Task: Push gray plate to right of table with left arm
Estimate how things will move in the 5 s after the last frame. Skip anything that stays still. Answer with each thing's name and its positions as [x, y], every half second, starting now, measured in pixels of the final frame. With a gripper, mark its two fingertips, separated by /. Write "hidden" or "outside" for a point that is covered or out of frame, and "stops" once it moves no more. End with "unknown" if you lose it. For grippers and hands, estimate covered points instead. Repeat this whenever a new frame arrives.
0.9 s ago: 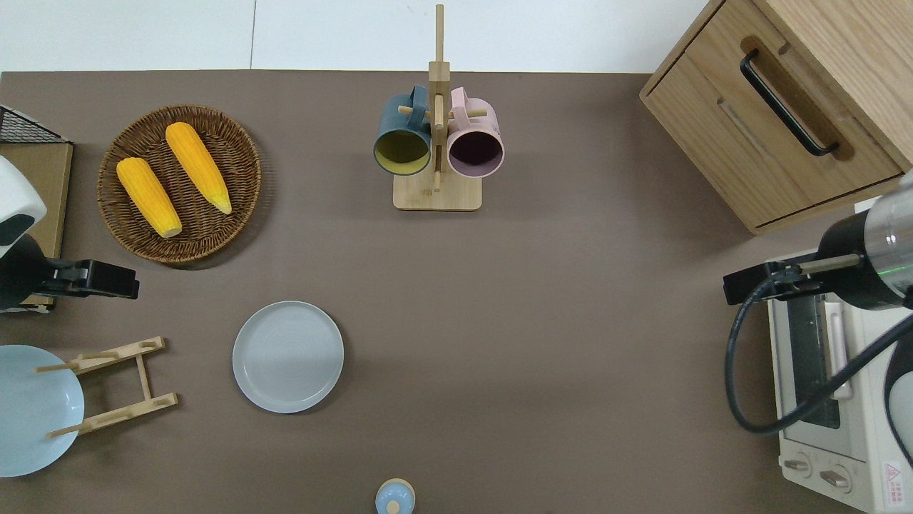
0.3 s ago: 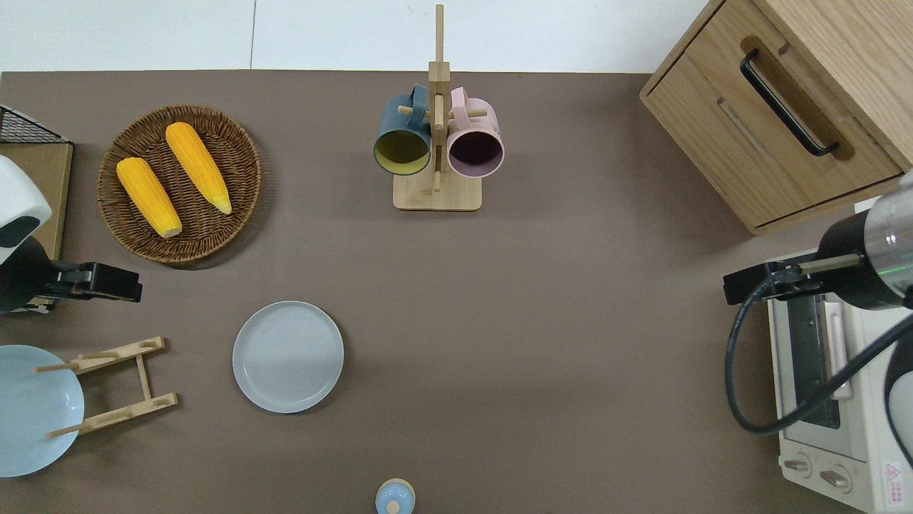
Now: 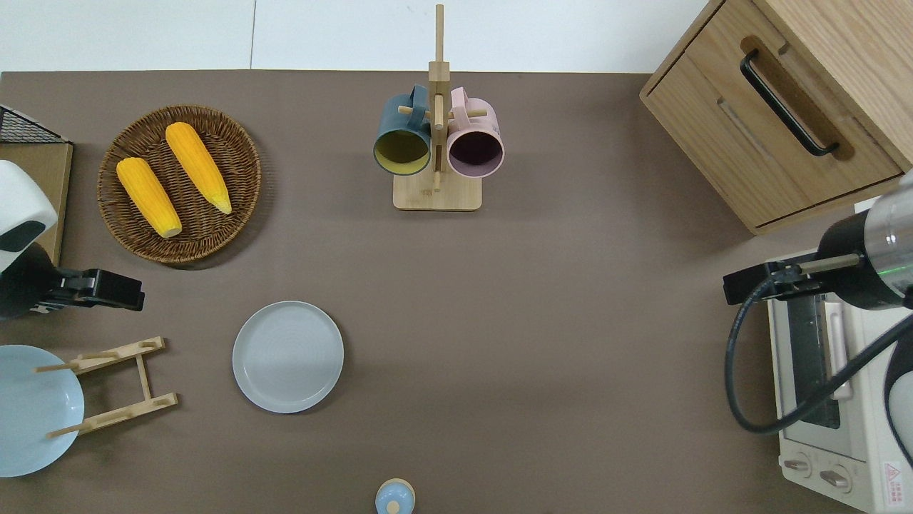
gray plate: [288, 357] [288, 357] [288, 357] [288, 357] [288, 357] [288, 357] [288, 357] [288, 357] [315, 354] [385, 349] [470, 351]
robot's left gripper: [139, 303]/[65, 302] [152, 318]/[80, 317] [184, 333]/[119, 333] [217, 352]/[160, 352] [244, 368]/[192, 369] [259, 367]/[209, 367] [255, 363]/[225, 363] [243, 360]/[239, 360] [255, 358]/[253, 358] [335, 352]/[333, 353] [427, 358]/[425, 358]

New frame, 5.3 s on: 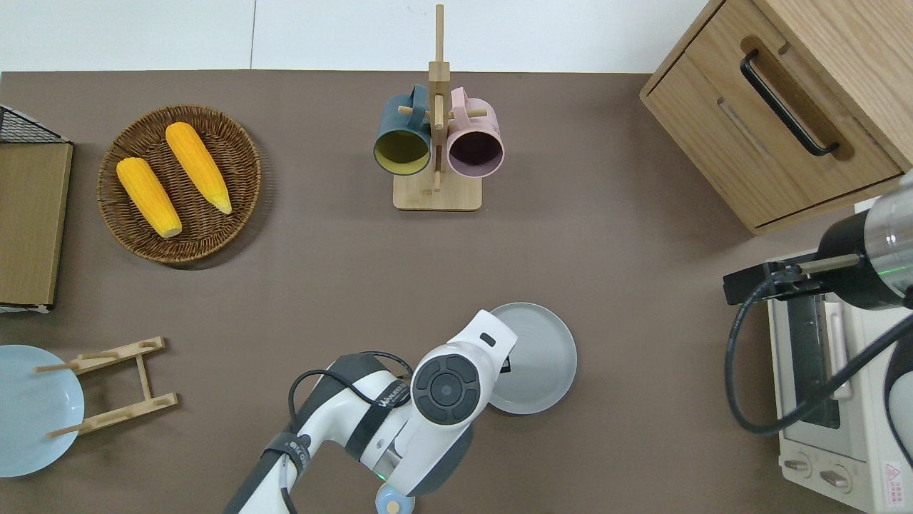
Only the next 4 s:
gray plate: [522, 358] [539, 361] [557, 363] stops
robot's left gripper: [472, 364]/[469, 364] [511, 371]/[509, 371] [522, 369]/[498, 372] [505, 353]/[453, 361] [422, 335]/[367, 339] [331, 318]/[270, 323] [289, 306]/[225, 309] [245, 294]/[173, 300] [160, 290]/[82, 288]

